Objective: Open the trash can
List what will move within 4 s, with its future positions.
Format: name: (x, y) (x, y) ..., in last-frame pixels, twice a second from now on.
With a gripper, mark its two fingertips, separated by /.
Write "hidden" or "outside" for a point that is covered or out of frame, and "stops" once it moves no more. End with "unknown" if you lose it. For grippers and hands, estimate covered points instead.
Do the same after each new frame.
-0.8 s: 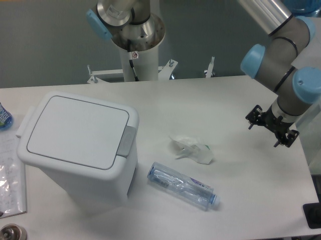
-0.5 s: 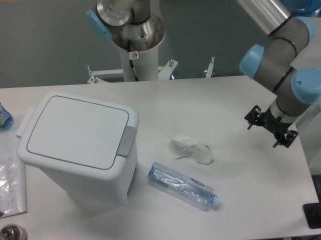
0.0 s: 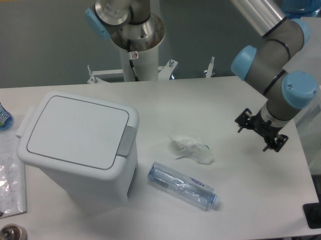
white trash can lid: (78, 132) (78, 132) (78, 132) (78, 132) (78, 132) (78, 132) (78, 132) (45, 110) (31, 103)
gripper: (267, 147)/(244, 130) (249, 157)/(223, 141) (239, 166)/(211, 152) (223, 172)/(193, 158) (201, 171)/(169, 155) (184, 168)/(149, 151) (163, 161)/(129, 143) (162, 165)/(129, 148) (171, 164)/(137, 147)

